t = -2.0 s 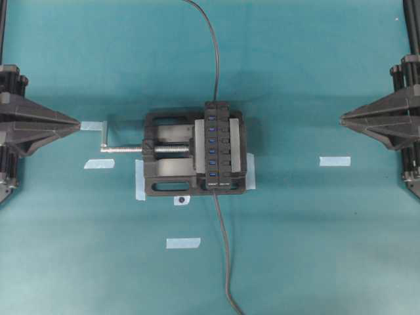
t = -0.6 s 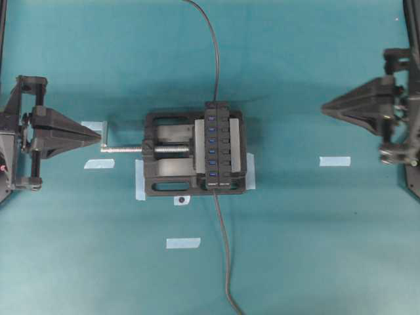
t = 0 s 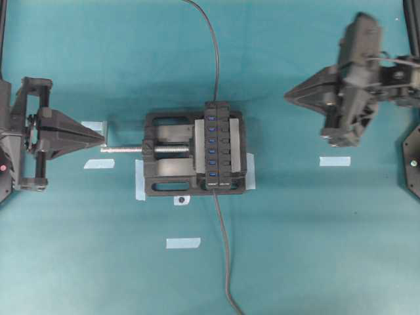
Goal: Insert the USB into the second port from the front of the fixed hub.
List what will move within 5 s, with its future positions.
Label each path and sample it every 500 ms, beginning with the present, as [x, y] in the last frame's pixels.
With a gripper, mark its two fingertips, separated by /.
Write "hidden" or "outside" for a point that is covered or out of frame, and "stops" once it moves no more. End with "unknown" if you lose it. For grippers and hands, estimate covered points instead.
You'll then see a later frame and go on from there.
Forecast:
robot's right gripper: [289, 97]/[289, 96] [264, 98]/[264, 98] [240, 99]/[240, 99] [231, 101]/[231, 101] [229, 104]/[229, 100] [223, 121]/[229, 85] [212, 121]/[217, 86] [211, 113]/[214, 91] [212, 104]/[212, 101] [212, 104]/[212, 101] [210, 100]/[210, 97]

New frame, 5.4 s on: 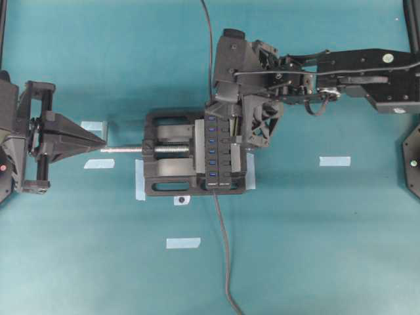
black USB plug with cable: [211, 106] [210, 116] [215, 138] hidden hidden hidden hidden hidden hidden hidden hidden
robot's right gripper: [212, 105]/[212, 102] [211, 113]/[211, 110] [216, 136]/[216, 133] [212, 150]/[212, 147] [213, 155]/[213, 153] [213, 157]/[213, 154] [216, 158]/[217, 155] [219, 158]/[219, 155] stops

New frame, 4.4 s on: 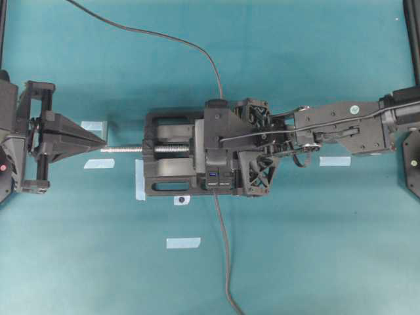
robot's right gripper: [222, 156]/[222, 153] [221, 156]/[221, 154] [220, 159]/[220, 156] [220, 159]/[220, 156] [220, 161]/[220, 155] [219, 177]/[220, 140] [220, 176]/[221, 138] [227, 172]/[228, 132] [239, 169]/[239, 129] [244, 169]/[244, 128] [243, 170]/[243, 129]

